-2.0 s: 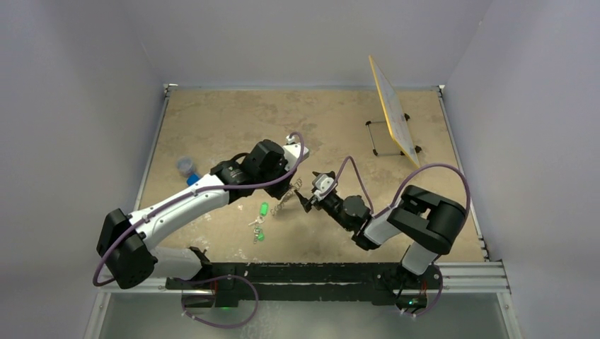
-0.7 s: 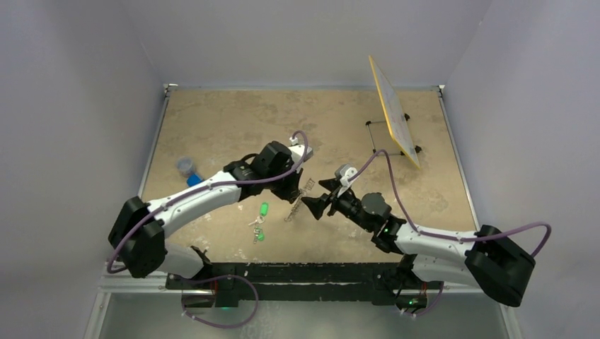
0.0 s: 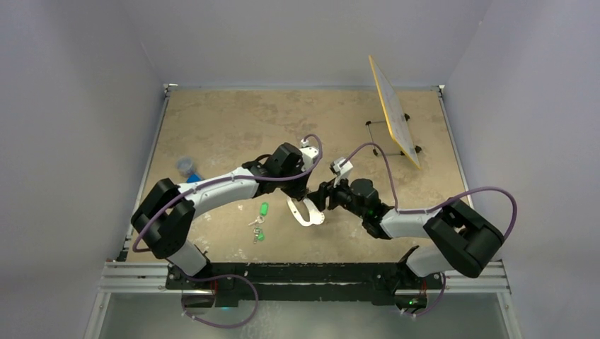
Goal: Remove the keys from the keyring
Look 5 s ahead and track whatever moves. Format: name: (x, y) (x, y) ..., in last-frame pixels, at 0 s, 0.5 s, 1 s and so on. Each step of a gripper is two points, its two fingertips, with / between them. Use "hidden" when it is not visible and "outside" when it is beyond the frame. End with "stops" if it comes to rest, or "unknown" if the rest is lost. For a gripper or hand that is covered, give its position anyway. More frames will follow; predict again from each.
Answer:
robot's right gripper: (308, 194)/(320, 186) (307, 194)/(313, 189) (310, 192)/(312, 190) (308, 191)/(309, 190) (305, 188)/(306, 187) (306, 188)/(306, 187) (304, 193)/(306, 190) (301, 194)/(303, 188) (301, 196)/(302, 189) (298, 198)/(299, 191) (298, 196)/(298, 196)

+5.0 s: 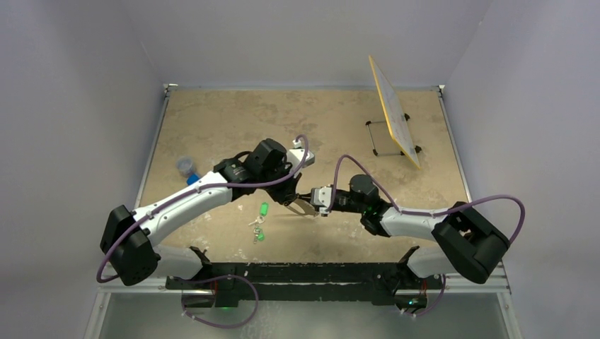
large flat metal keyring: (300, 204) (304, 204) (306, 206) (304, 206) (306, 202) (306, 202) (306, 202) (309, 200) (310, 197) (309, 196) (304, 198)
robot's right gripper: (298, 196)/(298, 196) (299, 194)/(299, 194) (302, 196)/(302, 196) (304, 194)/(304, 194) (305, 190)/(305, 190) (303, 190)/(303, 190) (304, 189)/(304, 189) (306, 186)/(306, 186) (307, 184)/(307, 184) stops

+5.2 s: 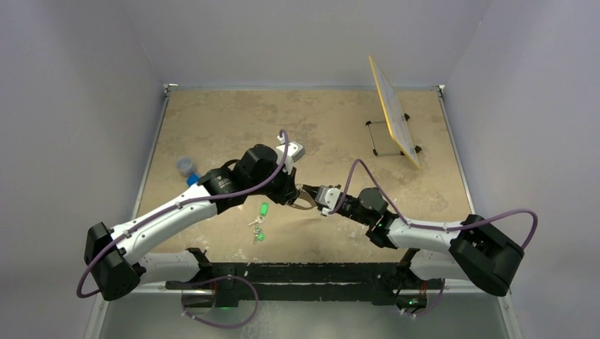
robot's left gripper: (298, 194)/(298, 194) (296, 196)/(297, 196) (287, 200)/(288, 200) (286, 196)/(287, 196) (290, 192)/(291, 192) (293, 190)/(293, 190) stops
robot's right gripper: (302, 185)/(302, 185) (298, 189)/(298, 189) (290, 198)/(290, 198) (288, 200)/(288, 196) (291, 199)/(296, 187) (293, 202)/(307, 177) (293, 204)/(309, 179) (289, 208)/(299, 190) (288, 200)/(296, 189) (288, 194)/(291, 189) (291, 190)/(291, 190)

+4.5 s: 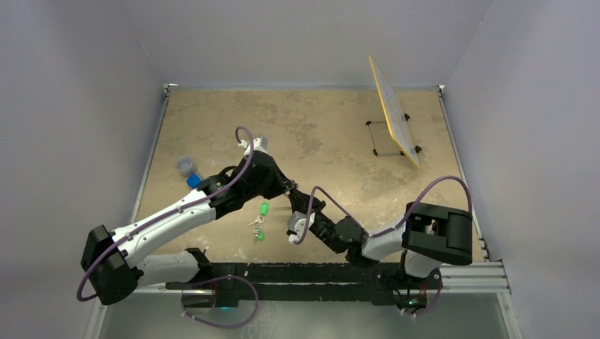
robot's left gripper: (293, 185)/(293, 185) (292, 186)/(293, 186) (281, 179)/(289, 176) (268, 183)/(276, 184) (270, 189)/(280, 194) (279, 192)/(287, 199) (281, 193)/(289, 201) (285, 192)/(289, 197) (285, 190)/(289, 194) (285, 191)/(289, 196) (279, 189)/(288, 199)
robot's right gripper: (288, 193)/(291, 189) (291, 190)/(291, 190) (292, 187)/(292, 187) (288, 193)/(288, 192) (291, 195)/(291, 195) (289, 195)/(289, 195) (289, 193)/(289, 193) (290, 193)/(290, 193) (298, 185)/(298, 185) stops

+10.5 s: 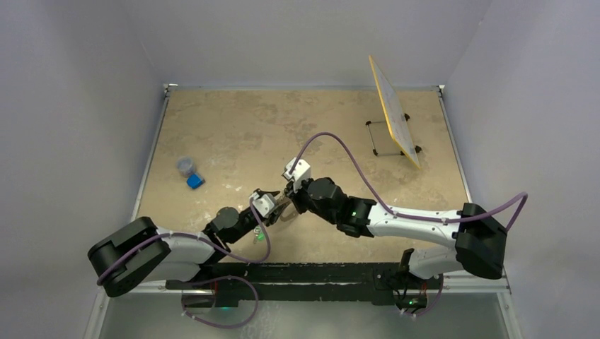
large flat metal keyring: (288, 206) (286, 205) (286, 206) (287, 207) (289, 207) (292, 207) (294, 208) (293, 201) (295, 195) (296, 196) (289, 198)
robot's right gripper: (286, 190)/(286, 190) (286, 189)/(286, 189) (287, 190)/(287, 190) (286, 190)/(286, 190) (289, 189)/(289, 189) (296, 187)/(296, 187) (299, 186)/(299, 186) (299, 185)/(299, 185) (300, 181)/(300, 181) (300, 182)/(300, 182) (292, 190)/(292, 190)

